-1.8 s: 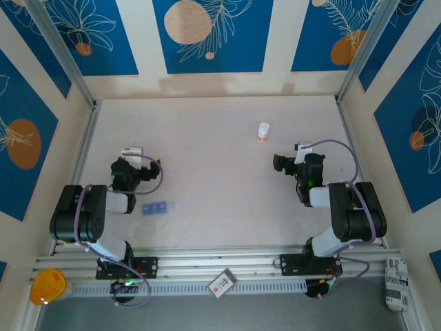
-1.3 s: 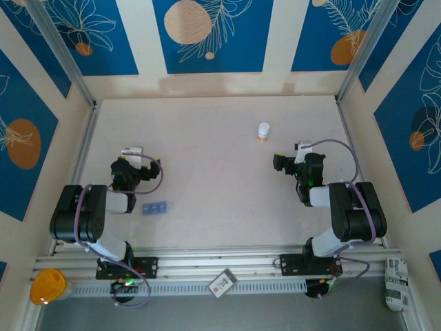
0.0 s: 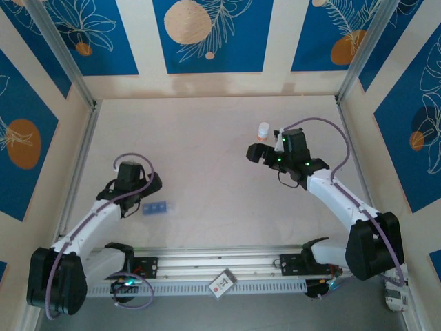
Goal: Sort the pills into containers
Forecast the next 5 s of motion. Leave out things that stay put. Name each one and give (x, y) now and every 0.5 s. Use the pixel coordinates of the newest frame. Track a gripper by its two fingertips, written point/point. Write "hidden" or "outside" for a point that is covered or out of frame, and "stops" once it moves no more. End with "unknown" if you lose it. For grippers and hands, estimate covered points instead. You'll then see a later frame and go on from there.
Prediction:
blue pill organizer: (157, 208) (157, 208) (157, 208) hidden (202, 205) (203, 205) (203, 205) (203, 205) (204, 203) (208, 197) (212, 193)
robot's left gripper: (133, 190)/(155, 180) (139, 203)/(162, 194) (145, 207)/(167, 198) (156, 209)/(178, 202) (181, 202)/(204, 197) (190, 191)/(214, 188) (165, 166)/(187, 160) (156, 159)/(177, 151) stops
robot's right gripper: (251, 152)/(271, 158) (247, 156)/(267, 161) (247, 155)/(268, 160) (248, 154)/(269, 160) (256, 152)/(277, 159) (256, 158)/(275, 165) (222, 188)/(238, 182) (203, 205)/(216, 191) (205, 214)/(214, 201) (214, 200)/(220, 195) (220, 198)/(230, 191)

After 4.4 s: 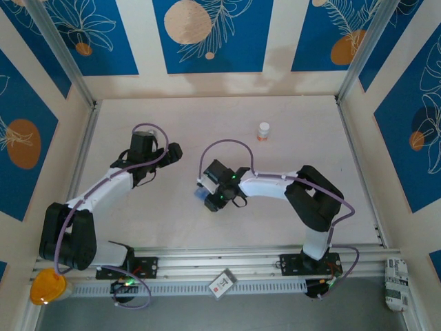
blue pill organizer: (207, 198) (211, 194) (216, 190) (220, 183) (226, 165) (227, 161) stops
robot's left gripper: (157, 159)/(177, 151) (157, 159)/(178, 150) (159, 160)/(178, 151) (165, 158)/(182, 148) (204, 156)/(218, 149) (214, 155)/(227, 148) (218, 154)/(231, 147) stops
robot's right gripper: (211, 204)/(216, 198) (220, 197)/(230, 191) (221, 198)/(230, 192) (221, 190)/(229, 186) (226, 171)/(233, 170) stops

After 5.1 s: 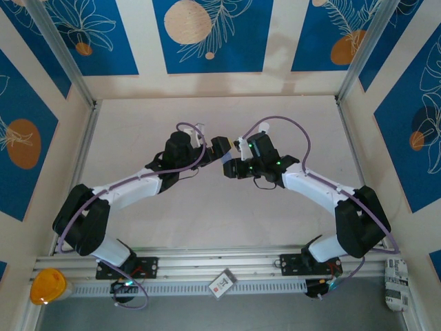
blue pill organizer: (228, 160) (227, 160) (227, 161) (226, 162) (225, 166) (224, 176) (217, 183) (218, 183) (228, 182) stops
robot's left gripper: (219, 153)/(232, 144) (219, 153)/(232, 144) (220, 154)/(234, 146) (224, 152)/(236, 143) (215, 147)/(226, 137) (186, 154)/(200, 142) (186, 157)/(200, 146) (188, 158)/(202, 146) (189, 153)/(204, 142) (187, 153)/(205, 146) (188, 163)/(210, 166)
robot's right gripper: (224, 169)/(232, 168) (224, 170)/(231, 169) (223, 172)/(231, 171) (223, 172)/(230, 171) (225, 175)/(232, 175) (224, 187)/(231, 184) (219, 195)/(226, 190) (218, 199)/(235, 189) (239, 190)/(258, 183) (237, 178)/(258, 175) (234, 178)/(254, 177)

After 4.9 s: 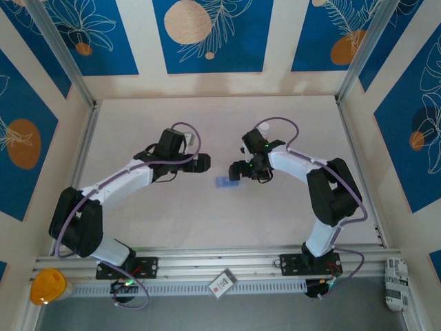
robot's left gripper: (186, 161)/(207, 162) (192, 170)/(213, 177) (200, 179)/(220, 189) (200, 181)/(220, 191) (198, 169)/(218, 177) (198, 164)/(218, 171) (202, 159)/(222, 166) (194, 141)/(215, 146) (183, 147)/(205, 150) stops
robot's right gripper: (234, 178)/(254, 177) (235, 179)/(255, 178) (235, 179)/(254, 179) (235, 179)/(254, 179) (235, 179)/(254, 179) (235, 179)/(254, 179) (233, 178)/(252, 178) (241, 141)/(263, 145) (251, 122)/(273, 126) (253, 122)/(274, 124) (255, 128)/(271, 130)

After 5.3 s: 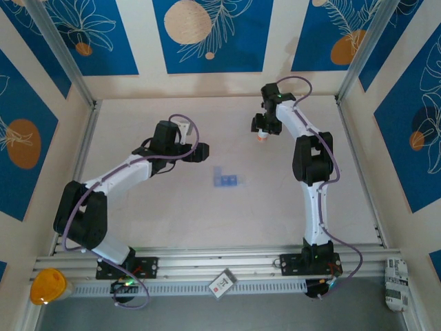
white pill bottle with orange label: (263, 132) (261, 132) (251, 130) (241, 144) (231, 150) (224, 153) stops
robot's left gripper: (185, 147)/(206, 149) (187, 148)/(207, 150) (189, 140)/(209, 148) (211, 145)/(225, 163) (220, 142)/(232, 164) (223, 147)/(231, 161) (225, 148)/(231, 159) (224, 150)/(230, 158) (223, 153)/(229, 161) stops
robot's right gripper: (256, 131)/(269, 132) (259, 132)/(267, 133) (246, 128)/(255, 128) (239, 143)/(247, 144) (231, 151)/(238, 151) (224, 155)/(231, 155) (223, 155)/(230, 155) (223, 152)/(237, 154) (243, 144)/(258, 152) (225, 140)/(240, 147) (223, 143)/(236, 149)

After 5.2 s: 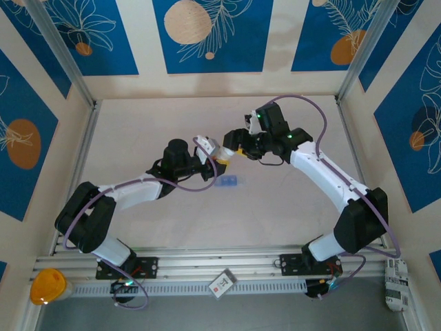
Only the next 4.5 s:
white pill bottle with orange label: (225, 153) (225, 151) (224, 149) (221, 148) (220, 149) (218, 147) (215, 145) (215, 146) (218, 147) (220, 148)
robot's left gripper: (223, 154)/(229, 162) (223, 154)/(229, 161) (225, 150)/(230, 157) (220, 148)/(226, 156) (220, 148)/(225, 156) (219, 145)/(223, 152) (214, 144)/(219, 151) (216, 147)/(222, 155) (216, 147)/(222, 155) (222, 150)/(226, 157)
robot's right gripper: (223, 145)/(235, 150) (226, 146)/(233, 148) (231, 136)/(240, 137) (224, 136)/(237, 143) (222, 141)/(229, 144) (224, 137)/(232, 136) (230, 130)/(243, 135) (219, 138)/(230, 144) (218, 139)/(225, 142) (224, 140)/(228, 140)

